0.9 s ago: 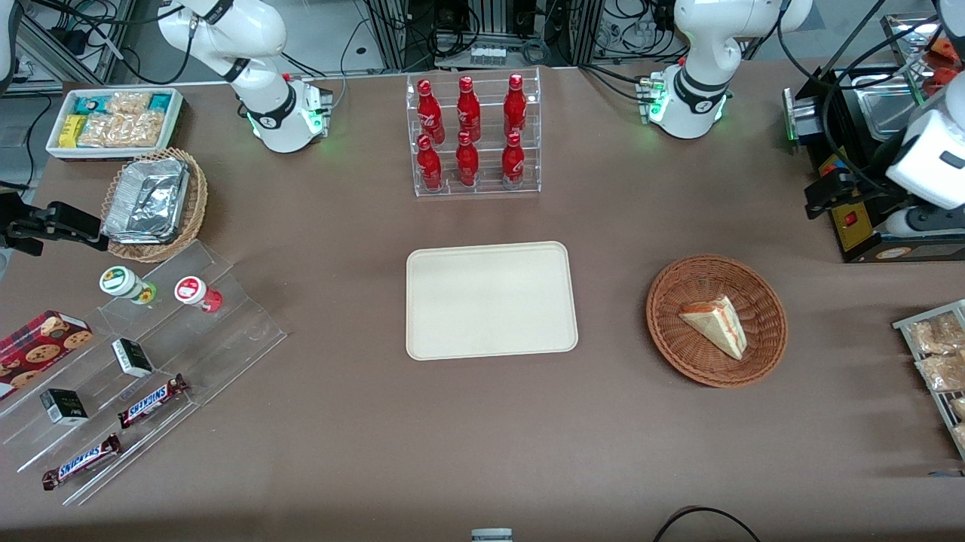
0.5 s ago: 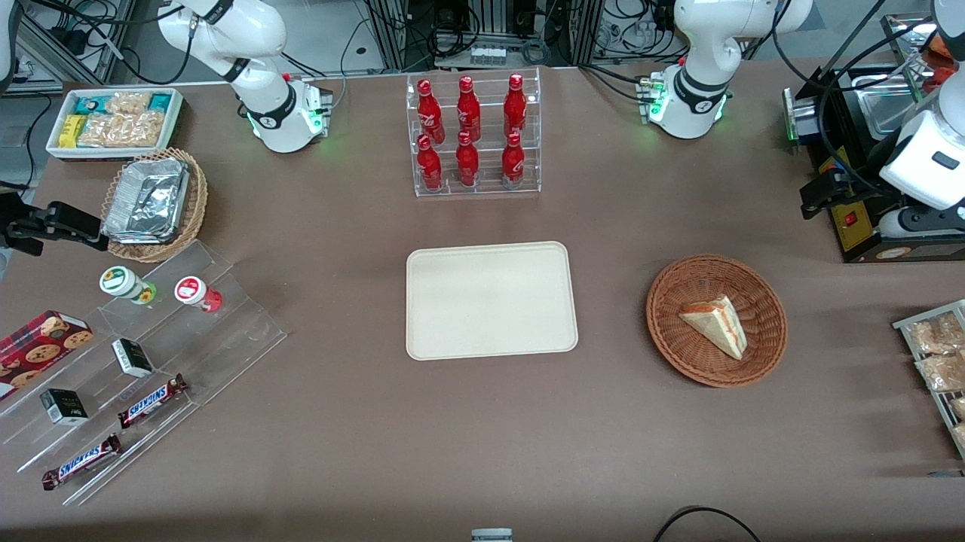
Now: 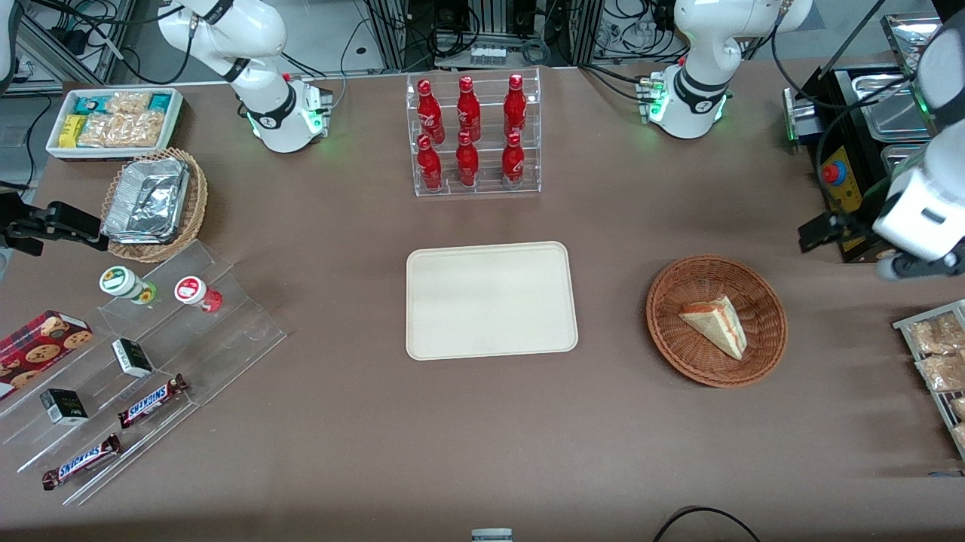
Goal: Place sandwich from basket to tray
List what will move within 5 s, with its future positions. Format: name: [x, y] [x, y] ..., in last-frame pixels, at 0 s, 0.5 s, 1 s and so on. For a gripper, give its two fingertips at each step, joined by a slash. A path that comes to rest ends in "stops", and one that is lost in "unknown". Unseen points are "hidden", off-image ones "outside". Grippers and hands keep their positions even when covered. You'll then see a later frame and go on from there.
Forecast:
triangular sandwich: [718, 324] [718, 324] [718, 324] [718, 324] [718, 324] [718, 324] [718, 324] [717, 325] [697, 325] [636, 322] [558, 313]
gripper: [804, 247]/[864, 239] [768, 289]/[815, 271] [737, 316]/[774, 292] [726, 331]/[758, 305] [716, 330]/[745, 305] [711, 328]/[739, 303] [697, 325]/[724, 300] [703, 320]/[714, 310] [694, 311]/[700, 307] [628, 299]/[635, 295] [542, 286]/[550, 283]

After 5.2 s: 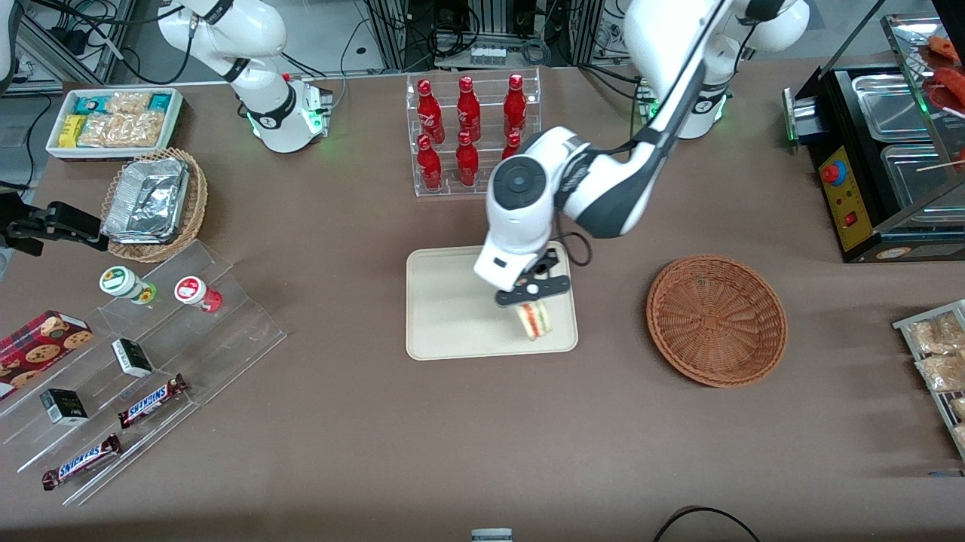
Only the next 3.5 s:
triangular sandwich: [529, 309] [513, 303] [498, 297] [488, 294] stops
gripper: [519, 283]/[527, 281] [488, 279]/[496, 278] [486, 280]/[493, 280] [481, 274]/[495, 274] [484, 272]/[527, 271] [576, 269]/[628, 259] [712, 232]/[772, 224] [787, 189]/[852, 186]

